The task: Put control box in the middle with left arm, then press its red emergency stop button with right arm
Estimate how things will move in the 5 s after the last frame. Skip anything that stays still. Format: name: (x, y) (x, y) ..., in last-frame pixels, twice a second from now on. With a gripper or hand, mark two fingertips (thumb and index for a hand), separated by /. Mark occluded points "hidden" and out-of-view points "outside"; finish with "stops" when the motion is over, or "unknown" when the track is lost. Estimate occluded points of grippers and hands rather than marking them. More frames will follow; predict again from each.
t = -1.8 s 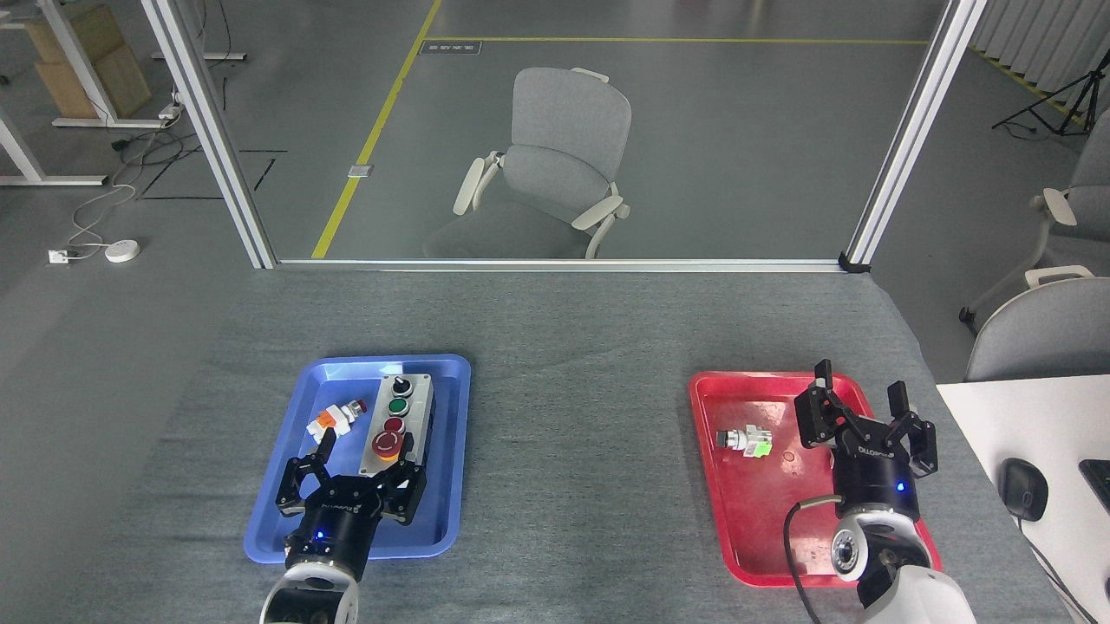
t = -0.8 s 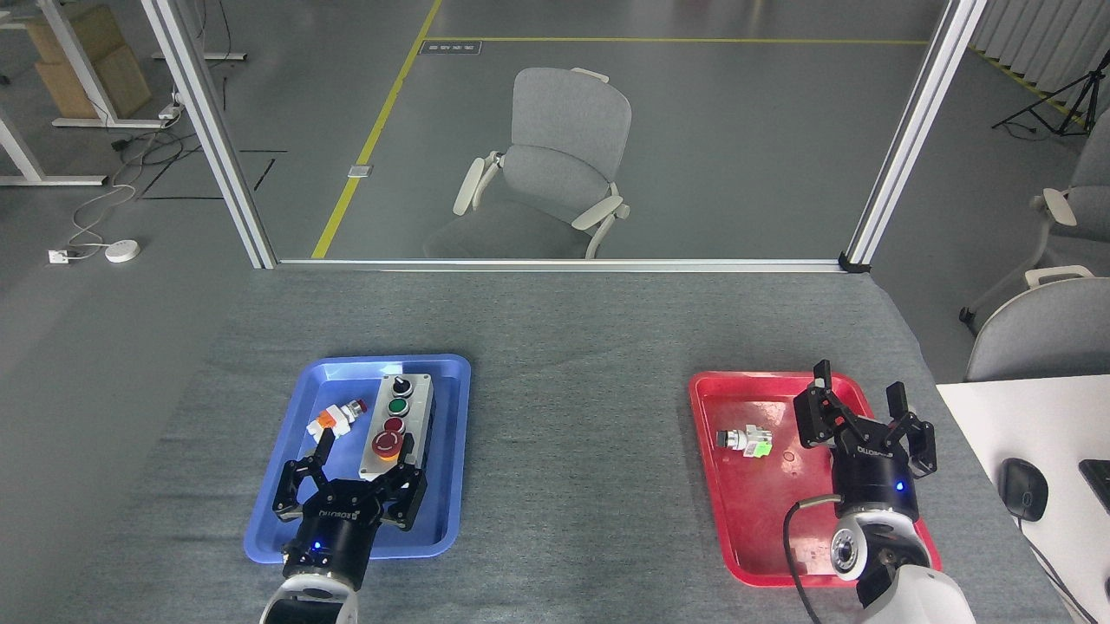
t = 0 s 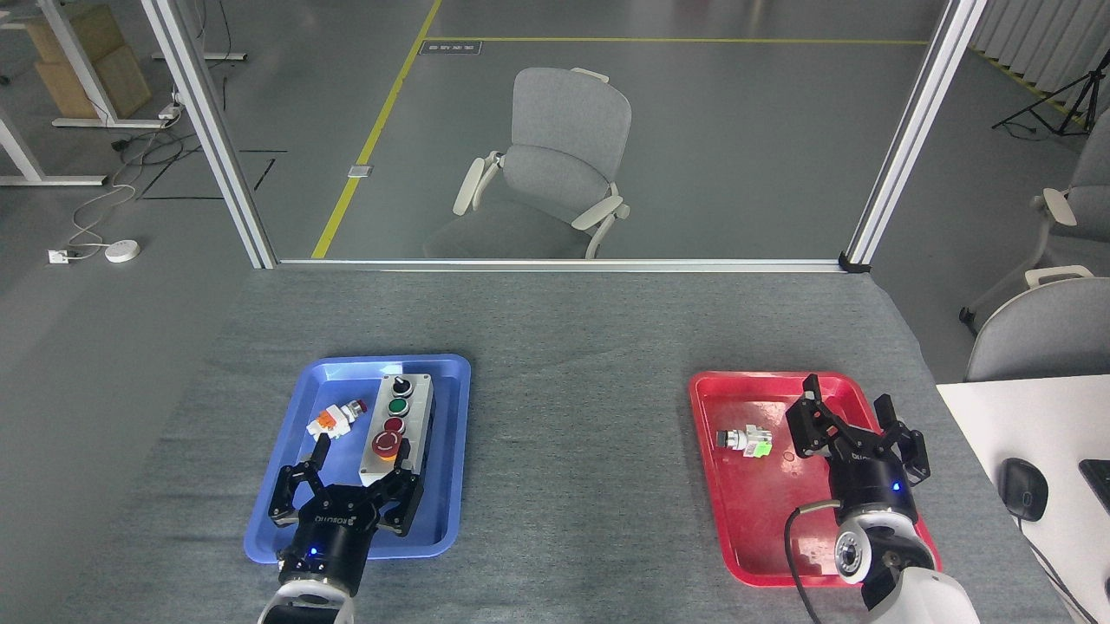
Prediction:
robot's left gripper: (325, 436)/(399, 439) (330, 435)/(403, 439) (329, 439)/(402, 443) (328, 439)/(401, 443) (331, 441)/(403, 444) (334, 436)/(404, 437) (344, 447)/(411, 447) (352, 457)/(417, 457) (367, 458)/(420, 458) (377, 458)/(406, 458) (378, 429)/(404, 428)

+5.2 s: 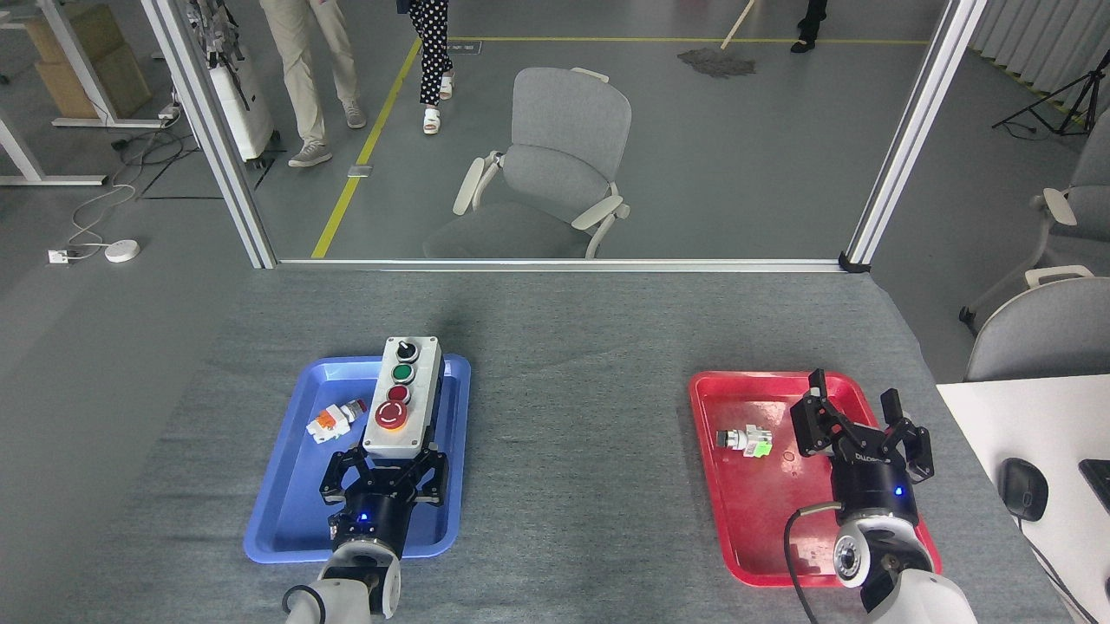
grey control box with buttons: (404, 400) (465, 397) (513, 407) (538, 426) (562, 456) (566, 474) (564, 478) stops
human hand (person with polka-dot trousers) on the left: outside outside outside (286, 38)/(283, 49) (272, 55)/(274, 68) outside (177, 170)/(168, 182) (115, 222)/(103, 240) (98, 251)/(84, 267) (117, 265)/(104, 283) (102, 289)/(89, 306)
human hand (person with beige trousers) on the right: outside (312, 21)/(321, 30) (269, 73)/(279, 84) (215, 116)/(225, 127) (145, 156)/(158, 170) (59, 218)/(76, 232) outside outside outside outside outside
robot's left gripper: (385, 422)/(409, 422) (457, 419)/(479, 421) (489, 427)/(512, 426) (523, 450)/(546, 449) (547, 483)/(570, 484) (547, 495)/(570, 498) (535, 501)/(573, 505) (522, 506)/(588, 513) (506, 468)/(575, 475) (377, 441)/(450, 445) (289, 433)/(357, 436)
robot's right gripper: (884, 391)/(818, 374) (884, 391)/(817, 375) (887, 390)/(820, 373) (894, 389)/(827, 371) (894, 389)/(827, 372) (887, 387)/(821, 371) (886, 384)/(820, 372) (887, 385)/(822, 372) (874, 361)/(834, 354) (671, 332)/(671, 332) (590, 415)/(590, 415)

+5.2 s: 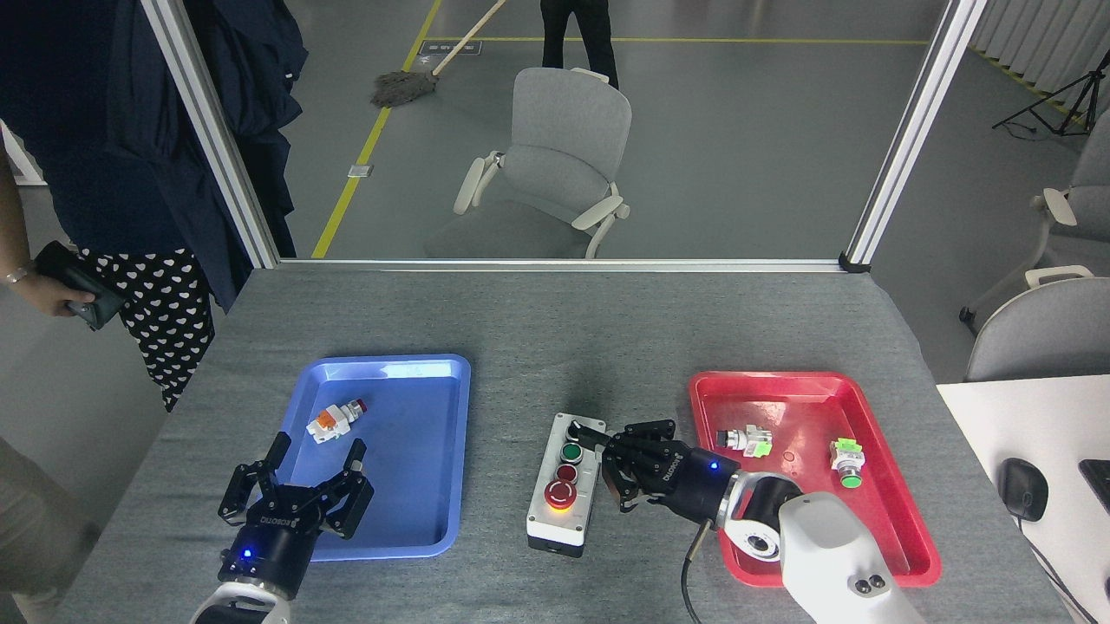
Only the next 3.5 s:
human hand (person with polka-dot trousers) on the left: (94, 298)/(80, 315) (94, 329)/(73, 353) (95, 327)/(73, 351) (88, 316)/(67, 339) (87, 312)/(64, 335) (86, 314)/(64, 337) stops
robot's right gripper: (583, 436)/(583, 436) (556, 477)/(556, 477) (550, 491)/(550, 491) (558, 493)/(553, 499) (638, 375)/(603, 387) (737, 348)/(690, 341) (790, 366)/(731, 362) (788, 419)/(724, 416)

